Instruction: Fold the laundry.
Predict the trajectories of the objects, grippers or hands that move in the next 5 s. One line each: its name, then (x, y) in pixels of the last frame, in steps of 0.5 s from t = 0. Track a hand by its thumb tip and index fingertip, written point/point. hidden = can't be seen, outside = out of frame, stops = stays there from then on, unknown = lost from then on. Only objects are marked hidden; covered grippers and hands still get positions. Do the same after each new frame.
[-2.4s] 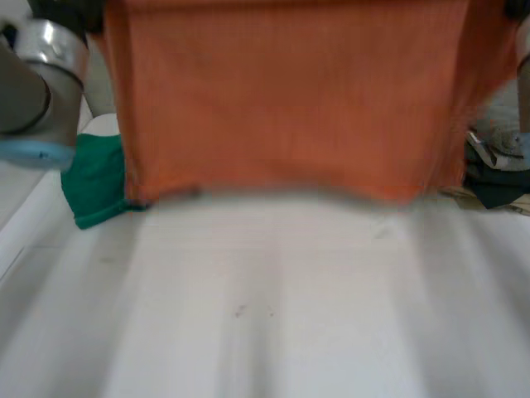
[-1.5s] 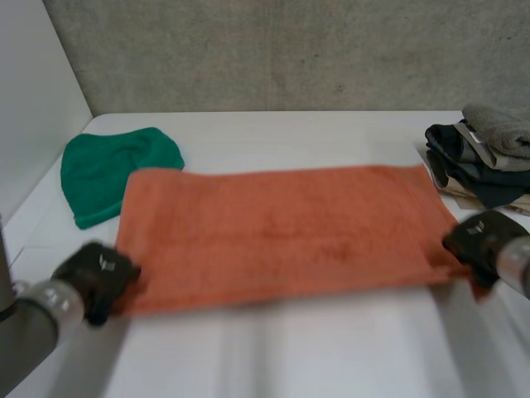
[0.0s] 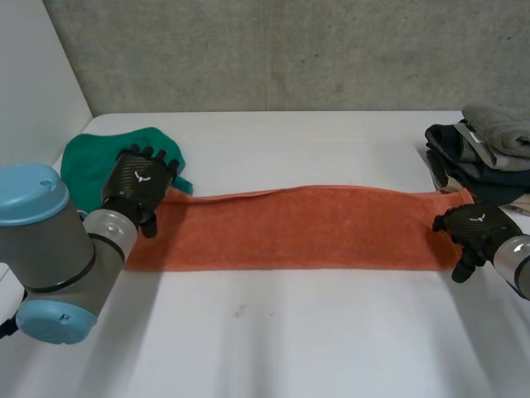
orange towel: (296, 230) (335, 241) (316, 248) (287, 248) (287, 248) (290, 249) (284, 249) (278, 255) (277, 260) stops
left robot hand: (150, 233)/(175, 163) (141, 225)/(161, 154) (131, 223)/(150, 148) (163, 210)/(186, 132) (241, 231)/(265, 167) (213, 224)/(230, 153) (178, 220)/(191, 141) (209, 203)/(223, 118) (245, 200)/(266, 114) (259, 215)/(293, 132) (273, 230)/(319, 150)
right robot hand: (459, 277)/(436, 225) outside (214, 265)/(195, 253) (308, 273)/(276, 218) (365, 290)/(335, 228) (382, 282)/(359, 240) (304, 267)/(285, 242) (291, 247)/(269, 187) (316, 253)/(290, 170) (312, 278)/(282, 203) (308, 304)/(274, 236)

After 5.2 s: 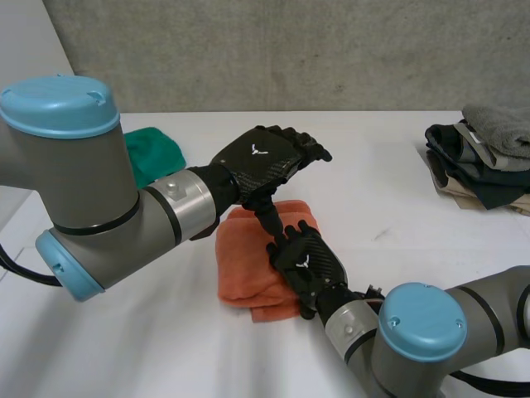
orange towel: (275, 260) (299, 202) (465, 68) (503, 72) (500, 114) (499, 122) stops
green towel: (122, 174) (122, 174) (122, 174) (122, 174) (122, 174) (122, 174) (122, 174) (155, 178) (249, 215) (256, 226) (263, 238)
left robot hand: (279, 236)/(330, 158) (267, 188)/(315, 106) (272, 179)/(319, 94) (281, 184)/(330, 97) (290, 190)/(341, 101) (220, 198)/(256, 131) (132, 206)/(147, 168) (173, 182)/(186, 155) (267, 180)/(278, 149) (227, 179)/(239, 149) (187, 178)/(200, 149)
right robot hand: (306, 314)/(271, 249) (328, 213)/(306, 178) outside outside outside outside (399, 284)/(356, 215) (410, 287)/(371, 216) (423, 275)/(391, 207) (404, 282)/(372, 228) (384, 290)/(353, 249)

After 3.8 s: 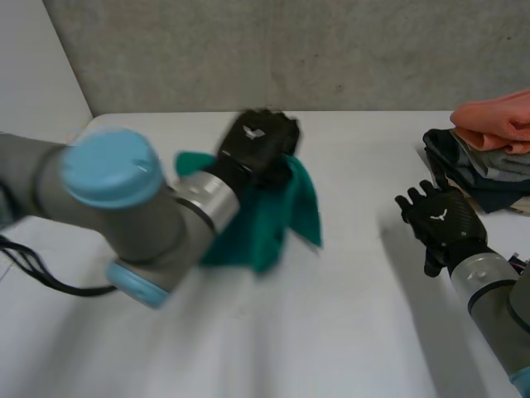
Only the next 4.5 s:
green towel: (247, 211) (253, 222) (260, 233) (267, 245) (251, 249) (236, 253) (286, 238) (329, 231) (318, 238) (316, 240)
left robot hand: (283, 180)/(294, 149) (243, 179)/(255, 149) (203, 178)/(216, 149) (163, 177)/(176, 149) (175, 153)/(192, 118) (186, 129)/(208, 87) (213, 216)/(240, 169) (243, 288)/(278, 236) (260, 238)/(300, 190) (275, 233)/(304, 201)
right robot hand: (431, 272)/(398, 199) (411, 279)/(380, 220) (392, 287)/(361, 241) (373, 294)/(342, 262) (308, 266)/(288, 235) (244, 237)/(234, 207) (328, 230)/(304, 200) (382, 259)/(358, 227) (378, 254)/(351, 219) (378, 260)/(352, 224)

